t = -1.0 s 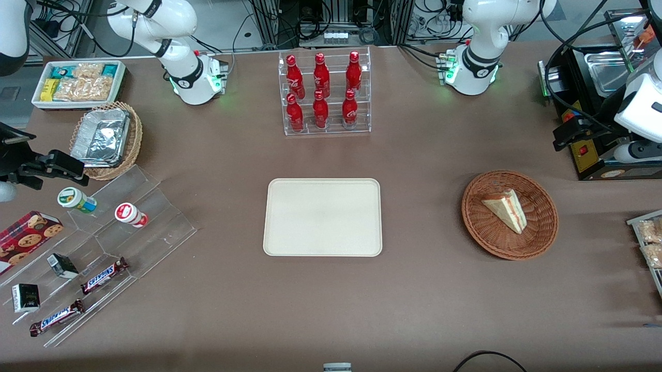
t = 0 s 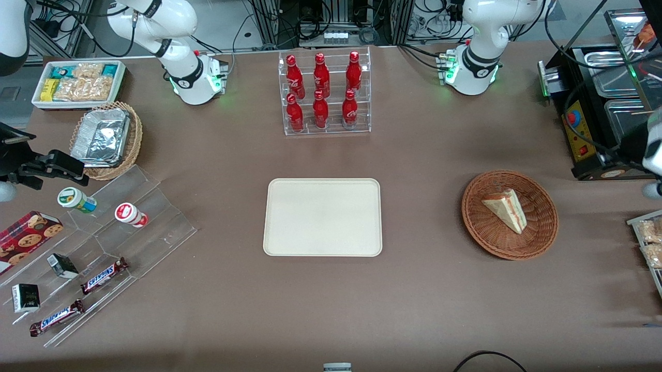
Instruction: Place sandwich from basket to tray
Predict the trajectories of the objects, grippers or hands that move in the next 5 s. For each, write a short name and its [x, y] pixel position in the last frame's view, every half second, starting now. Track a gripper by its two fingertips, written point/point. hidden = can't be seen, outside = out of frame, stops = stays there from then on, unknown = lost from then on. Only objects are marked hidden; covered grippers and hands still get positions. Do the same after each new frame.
triangular sandwich: [507, 210] [507, 210] [507, 210] [507, 210] [507, 210] [507, 210] [445, 216] [394, 218] [359, 215] [353, 215] [353, 215]
gripper: [575, 173]/[614, 162] [554, 203]/[582, 184] [523, 215]/[540, 192] [504, 217]/[519, 196] [499, 213]/[509, 201] [505, 204]/[511, 199] [449, 207]/[457, 204] [377, 206]/[384, 205] [352, 205]/[359, 204] [350, 208]/[360, 207] [346, 211]/[375, 209]

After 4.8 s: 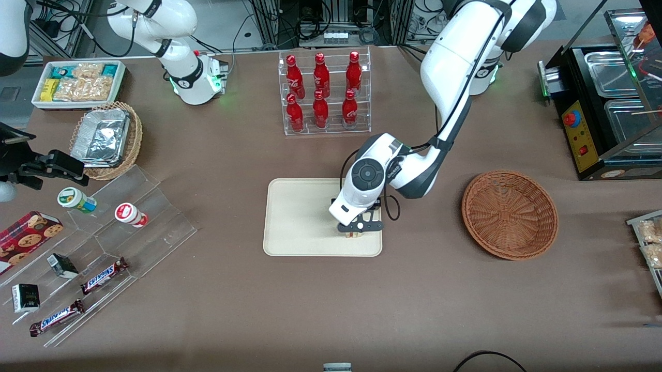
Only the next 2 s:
gripper: [342, 211]/[364, 210] [388, 207]/[421, 201] [482, 193]/[518, 185] [535, 170]/[575, 161] [547, 152]/[591, 147]

